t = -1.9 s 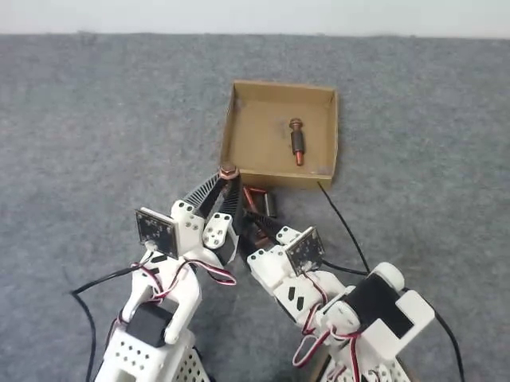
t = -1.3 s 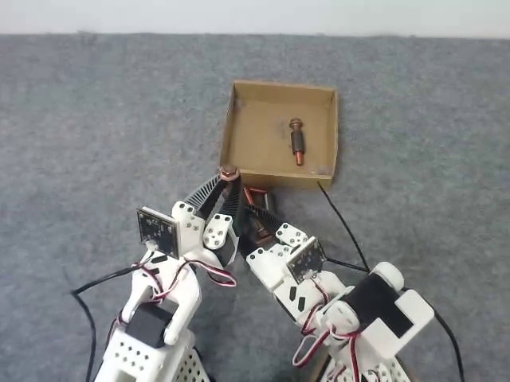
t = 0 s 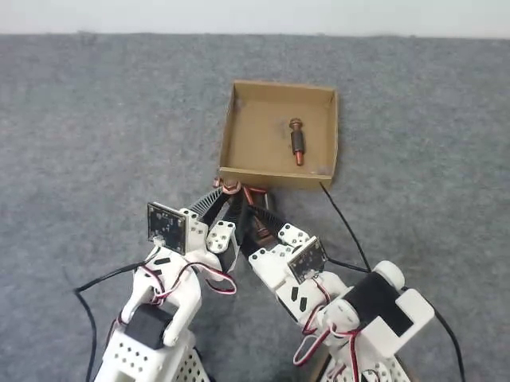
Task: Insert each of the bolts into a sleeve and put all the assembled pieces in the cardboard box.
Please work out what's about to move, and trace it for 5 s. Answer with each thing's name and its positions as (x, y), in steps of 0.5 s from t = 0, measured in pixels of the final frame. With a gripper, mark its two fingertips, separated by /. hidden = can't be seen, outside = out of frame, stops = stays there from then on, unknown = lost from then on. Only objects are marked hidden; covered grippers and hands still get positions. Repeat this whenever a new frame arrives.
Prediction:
copper bolt: (231, 195) (238, 202) (241, 206) (243, 208) (249, 206) (269, 166) (276, 124) (272, 101) (273, 111) (275, 125) (283, 140)
black sleeve: (242, 213) hidden hidden (245, 212) (250, 208) (269, 167) (276, 123) (272, 99) (272, 105) hidden hidden
left gripper: (224, 187)/(241, 191) (228, 189)/(254, 196) (229, 189)/(260, 196) (208, 182)/(238, 184) (163, 184)/(191, 179) (146, 210)/(173, 204) (144, 217)/(157, 215) (144, 218)/(150, 218) stops
right gripper: (237, 217)/(249, 206) (239, 216)/(253, 205) (239, 216)/(254, 205) (239, 216)/(255, 205) (242, 212)/(261, 201) (260, 167)/(279, 159) (268, 121)/(287, 115) (262, 99)/(280, 92) (264, 106)/(281, 100) (266, 121)/(283, 115) (273, 136)/(290, 130)

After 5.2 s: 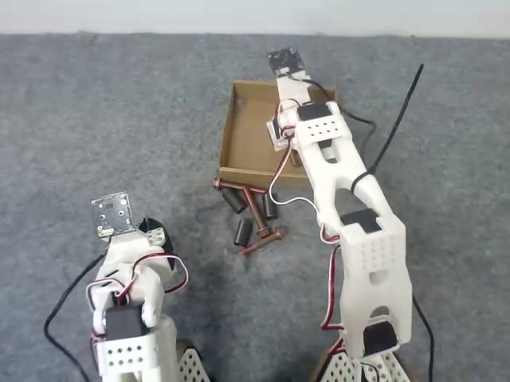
black sleeve: (233, 200) (233, 200) (233, 200) (233, 200) hidden hidden hidden hidden hidden hidden (267, 215)
right gripper: (277, 141)/(294, 135) (276, 143)/(296, 138) (273, 141)/(294, 136) (258, 151)/(278, 144) (237, 192)/(256, 180) (230, 209)/(248, 197) (226, 205)/(244, 193) (226, 205)/(242, 194) (228, 205)/(243, 194) (234, 208)/(249, 199) (258, 215)/(274, 207)

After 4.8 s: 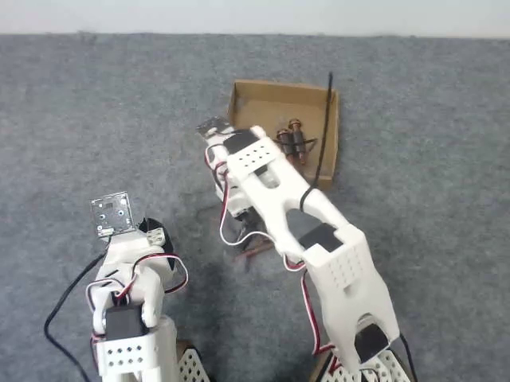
black sleeve: (252, 216) (291, 213) (327, 236) (365, 262) (382, 271) stops
copper bolt: hidden (267, 213) (267, 213) (267, 213) (267, 213) (267, 213) (267, 213) (265, 213) (262, 214) (258, 214) (230, 216)
left gripper: (144, 218)/(150, 218) (144, 218)/(150, 218) (144, 218)/(150, 218) (144, 218)/(150, 218) (148, 211)/(154, 211) (168, 199)/(175, 198) (212, 202)/(222, 201) (244, 210)/(258, 210) (247, 211)/(260, 211) (249, 211)/(263, 211) (224, 216)/(237, 214)
right gripper: (243, 216)/(258, 208) (280, 213)/(298, 206) (317, 235)/(335, 230) (356, 259)/(375, 258) (373, 267)/(391, 268) stops

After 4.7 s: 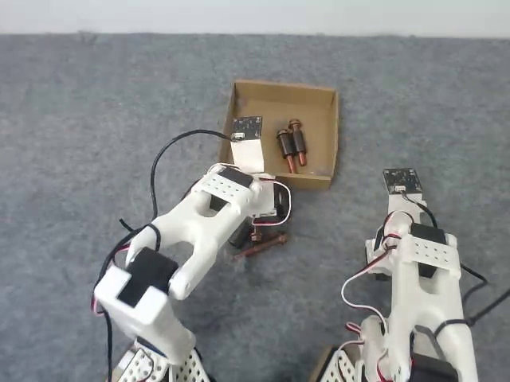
copper bolt: (257, 214) (212, 218) (168, 222) (143, 224) (146, 223) (146, 223) (146, 223) hidden hidden (146, 223) hidden
left gripper: (250, 212)/(264, 212) (207, 218)/(219, 215) (163, 225)/(175, 218) (129, 227)/(142, 219) (121, 231)/(136, 228) (138, 240)/(152, 243) (147, 237)/(163, 238) (135, 230)/(151, 227) (137, 230)/(151, 225) (139, 229)/(152, 223) (147, 216)/(159, 212)

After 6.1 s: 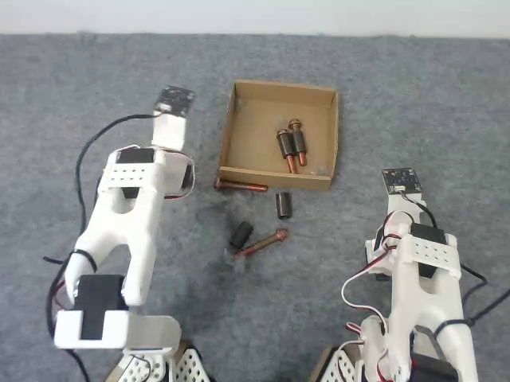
black sleeve: (382, 270) (382, 270) (382, 270) (382, 270) (382, 270) (382, 270) (382, 270) (382, 270) hidden hidden (375, 181)
copper bolt: hidden hidden hidden hidden (178, 184) (181, 187) (188, 191) (185, 190) (176, 188) (167, 186) (167, 187)
left gripper: (167, 183)/(179, 185) (168, 177)/(181, 181) (170, 171)/(182, 178) (171, 168)/(183, 175) (172, 170)/(184, 173) (175, 174)/(188, 174) (182, 177)/(196, 177) (179, 176)/(192, 176) (169, 174)/(183, 173) (160, 173)/(173, 171) (160, 174)/(173, 173)
right gripper: (374, 266)/(392, 267) (374, 266)/(392, 267) (374, 266)/(392, 267) (374, 266)/(392, 267) (374, 266)/(392, 267) (374, 266)/(392, 267) (374, 266)/(392, 267) (374, 262)/(393, 262) (376, 251)/(394, 252) (378, 241)/(396, 241) (364, 179)/(383, 176)

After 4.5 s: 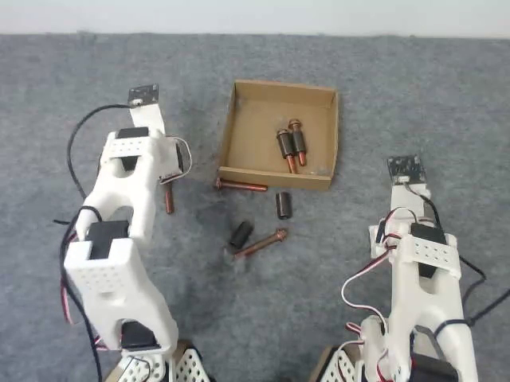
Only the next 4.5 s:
black sleeve: hidden (375, 181) (328, 154) (297, 139) (267, 163) (251, 198) (250, 212) (249, 213) (247, 214) (245, 216)
copper bolt: (167, 186) (167, 187) (167, 187) (167, 187) (167, 187) (167, 187) (166, 184) (170, 172) (191, 158) (209, 153)
left gripper: (160, 173)/(173, 171) (160, 174)/(173, 173) (160, 174)/(173, 173) (160, 174)/(173, 173) (160, 174)/(173, 173) (160, 174)/(173, 173) (159, 170)/(172, 169) (162, 158)/(176, 156) (183, 144)/(197, 145) (202, 140)/(216, 142)
right gripper: (378, 241)/(396, 241) (364, 179)/(383, 176) (318, 153)/(336, 148) (287, 138)/(306, 132) (257, 165)/(276, 156) (242, 201)/(261, 189) (241, 215)/(260, 202) (240, 216)/(258, 203) (238, 217)/(257, 204) (236, 219)/(254, 206)

